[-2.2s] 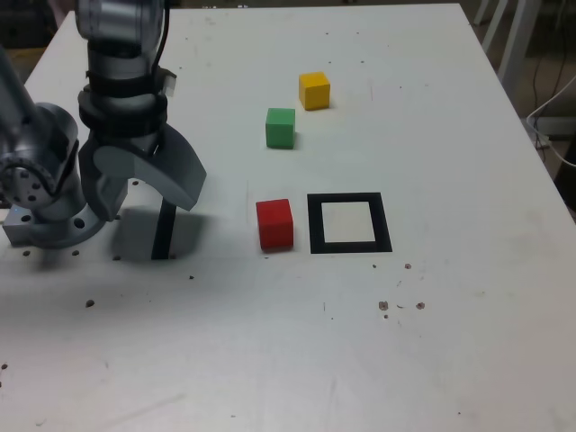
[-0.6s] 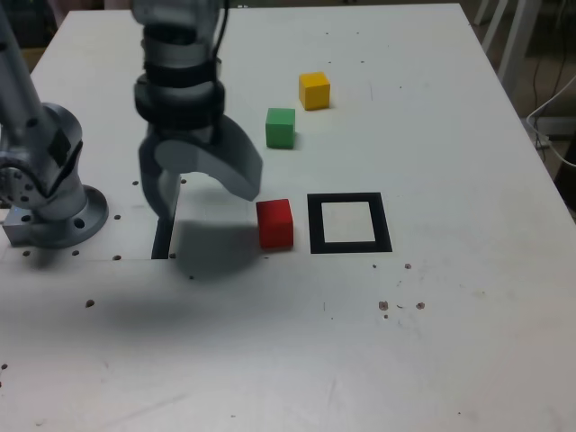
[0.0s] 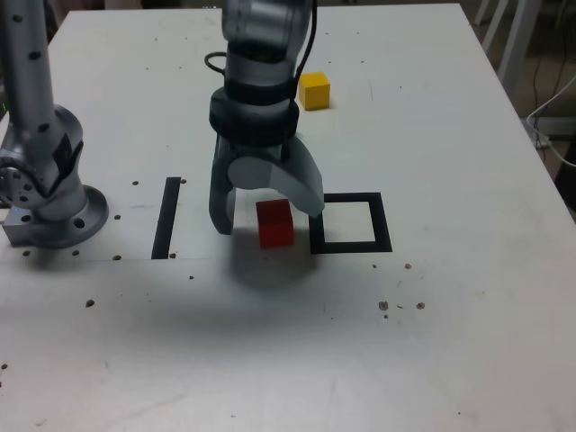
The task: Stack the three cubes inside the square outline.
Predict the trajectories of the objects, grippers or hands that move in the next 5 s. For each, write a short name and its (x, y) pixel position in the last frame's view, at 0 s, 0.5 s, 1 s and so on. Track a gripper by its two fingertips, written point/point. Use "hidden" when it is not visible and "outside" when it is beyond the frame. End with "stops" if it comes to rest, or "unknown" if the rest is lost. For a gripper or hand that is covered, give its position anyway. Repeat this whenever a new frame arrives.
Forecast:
red cube: (275, 224) (275, 224) (275, 224) (265, 225) (291, 220) (318, 215) (338, 213) (347, 215) stops
gripper: (312, 229)/(233, 220) (301, 244)/(241, 234) (271, 244)/(249, 241) (269, 244)/(247, 240) (296, 231)/(273, 227) (331, 227)/(308, 223) (347, 233)/(325, 229) (402, 236)/(330, 225) (398, 235)/(322, 223) (362, 179)/(286, 170) (366, 109)/(294, 102)

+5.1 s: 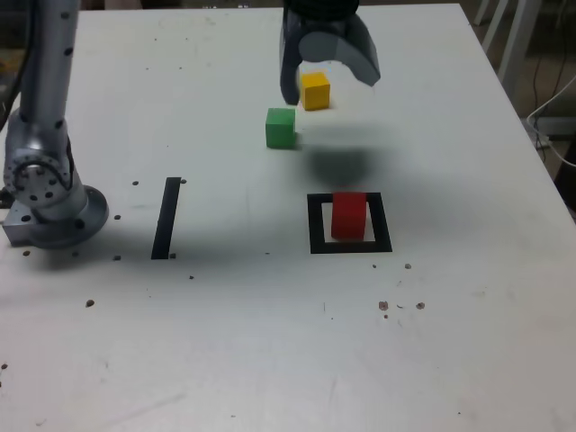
yellow cube: (314, 91) (314, 91) (314, 91) (315, 91) (316, 92) (314, 83) (313, 77) (314, 93) (317, 138) (331, 166) (344, 182)
gripper: (366, 101)/(296, 94) (364, 77)/(302, 72) (350, 88)/(292, 81) (337, 107)/(292, 100) (314, 109)/(299, 106) (314, 108)/(299, 105) (311, 93)/(294, 89) (320, 115)/(300, 111) (321, 163)/(299, 158) (337, 192)/(315, 186) (350, 209)/(328, 203)

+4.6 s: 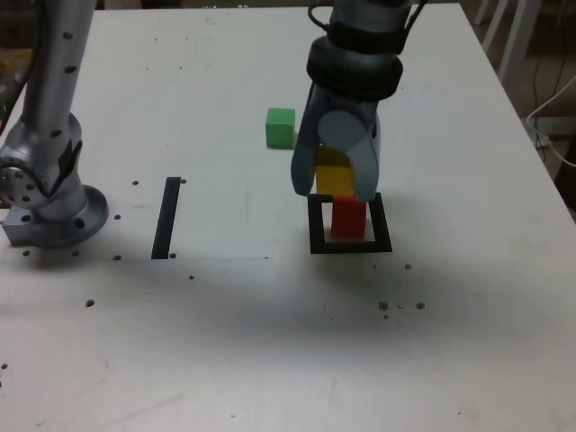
yellow cube: (334, 170) (347, 185) (346, 185) (349, 185) stops
green cube: (280, 129) (280, 129) (280, 129) (280, 129) (280, 129) (280, 129) (280, 129) (280, 129) (280, 129) (277, 128) (289, 107)
gripper: (340, 195)/(318, 190) (351, 210)/(329, 204) (365, 214)/(329, 205) (405, 223)/(327, 201) (375, 161)/(296, 148) (297, 125)/(226, 114) (307, 117)/(241, 103) (312, 146)/(260, 128) (276, 142)/(259, 135) (280, 144)/(264, 138) (292, 126)/(275, 119)

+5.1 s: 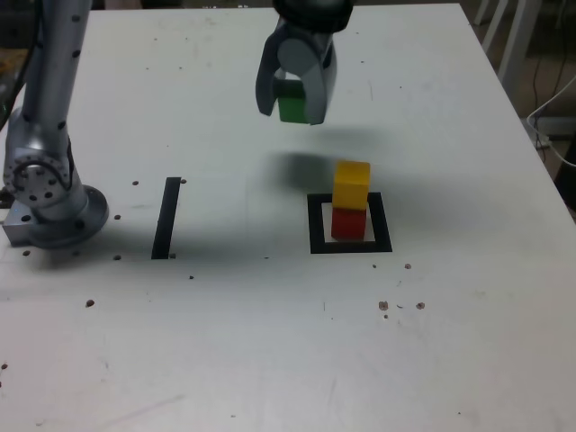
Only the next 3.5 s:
green cube: (292, 102) (313, 118) (333, 137) (344, 152) (349, 154) (354, 157) stops
gripper: (298, 120)/(280, 113) (328, 125)/(307, 119) (340, 166)/(318, 160) (351, 171)/(329, 164) (362, 179)/(331, 169) (402, 187)/(321, 162) (374, 146)/(289, 126) (267, 137)/(184, 116)

